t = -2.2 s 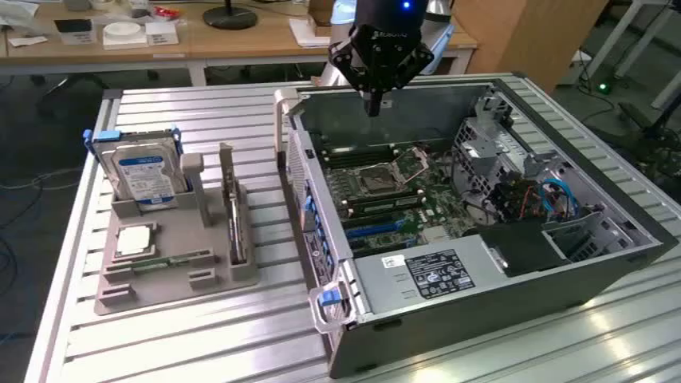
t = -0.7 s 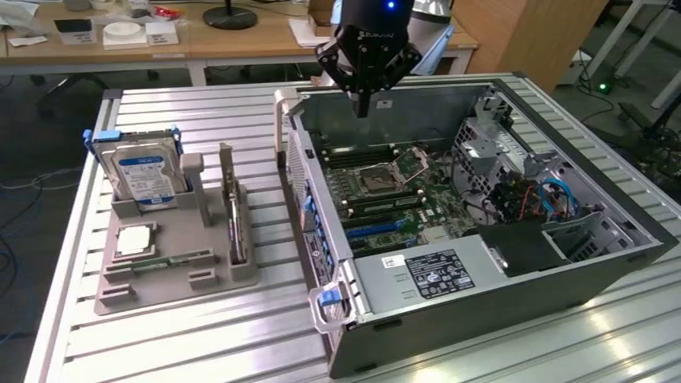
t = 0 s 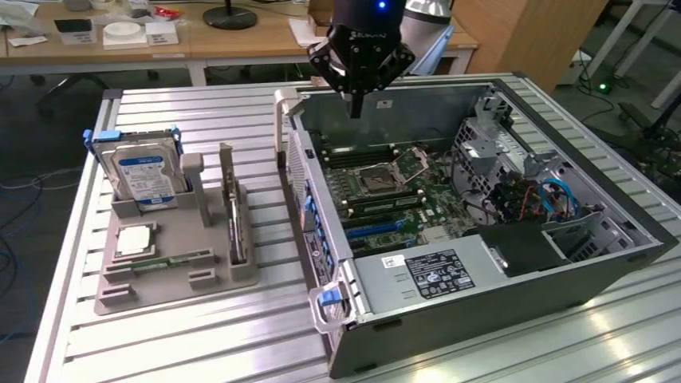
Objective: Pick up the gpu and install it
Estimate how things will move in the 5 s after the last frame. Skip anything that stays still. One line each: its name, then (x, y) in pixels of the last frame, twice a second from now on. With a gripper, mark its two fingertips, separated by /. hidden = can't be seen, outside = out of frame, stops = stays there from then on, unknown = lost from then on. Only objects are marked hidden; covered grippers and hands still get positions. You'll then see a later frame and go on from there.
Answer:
gripper: (353, 114)/(352, 114) (347, 115)/(347, 115) (341, 115)/(341, 115) (335, 116)/(335, 116) (330, 116)/(330, 116) (325, 117)/(325, 117) (320, 117)/(319, 117) (315, 118)/(314, 118) (310, 118)/(309, 118) (305, 118)/(305, 118) (300, 119)/(299, 119)

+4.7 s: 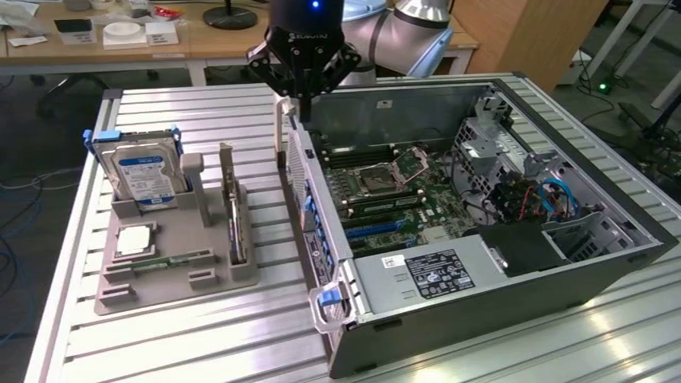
gripper: (303, 119)/(303, 119) (298, 119)/(297, 119) (292, 120)/(292, 120) (287, 120)/(286, 120) (282, 121)/(281, 121) (276, 121)/(276, 121) (271, 122)/(270, 122) (265, 122)/(265, 122) (259, 123)/(258, 123) (253, 124)/(252, 124) (247, 124)/(246, 124)

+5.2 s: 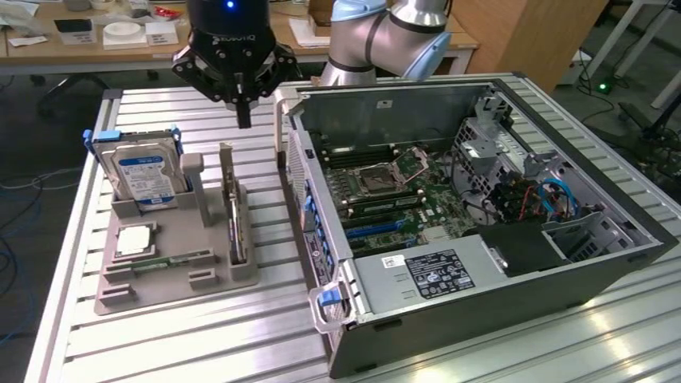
gripper: (244, 125)/(244, 125) (237, 125)/(237, 125) (230, 126)/(229, 126) (222, 127)/(222, 127) (215, 128)/(215, 128) (209, 128)/(208, 128) (209, 128)/(208, 128) (209, 128)/(208, 128) (210, 128)/(207, 128) (217, 127)/(200, 129) (220, 127)/(196, 129)

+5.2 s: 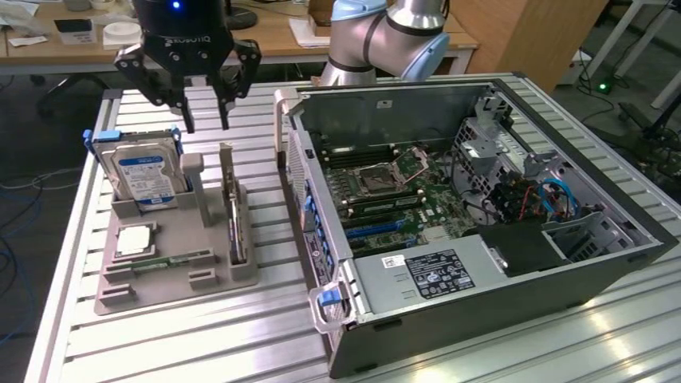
gripper: (222, 126)/(193, 129) (227, 125)/(188, 129) (225, 127)/(186, 130) (225, 130)/(186, 134) (225, 134)/(186, 138) (226, 138)/(186, 142) (227, 142)/(187, 146) (230, 144)/(190, 148) (231, 148)/(192, 153) stops

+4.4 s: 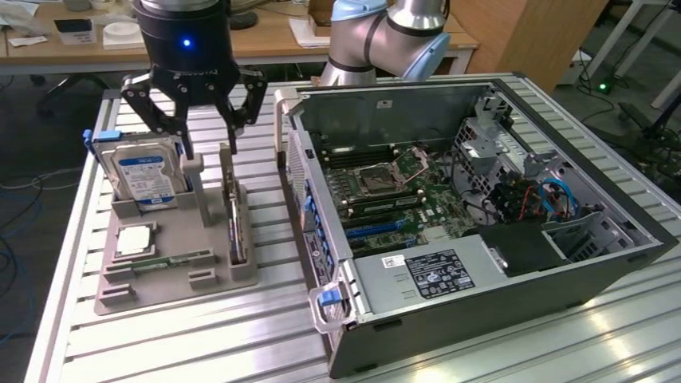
gripper: (231, 151)/(192, 155) (231, 153)/(193, 157) (232, 154)/(193, 158) (233, 157)/(195, 162) (237, 161)/(199, 166) (238, 167)/(201, 172) (239, 173)/(202, 178) (240, 179)/(204, 184) (241, 188)/(205, 193) (244, 193)/(209, 198) (246, 197)/(211, 203)

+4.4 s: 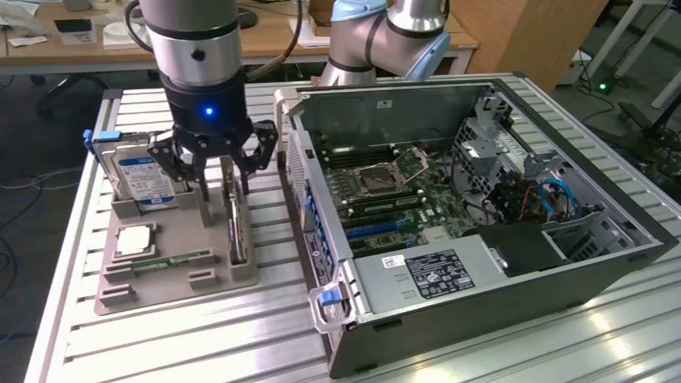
gripper: (244, 192)/(208, 197) (246, 196)/(210, 202) (246, 201)/(212, 206) (247, 205)/(213, 210) (247, 209)/(214, 214) (247, 208)/(214, 213) (248, 211)/(215, 216) (248, 215)/(216, 220) (249, 219)/(217, 224) stops

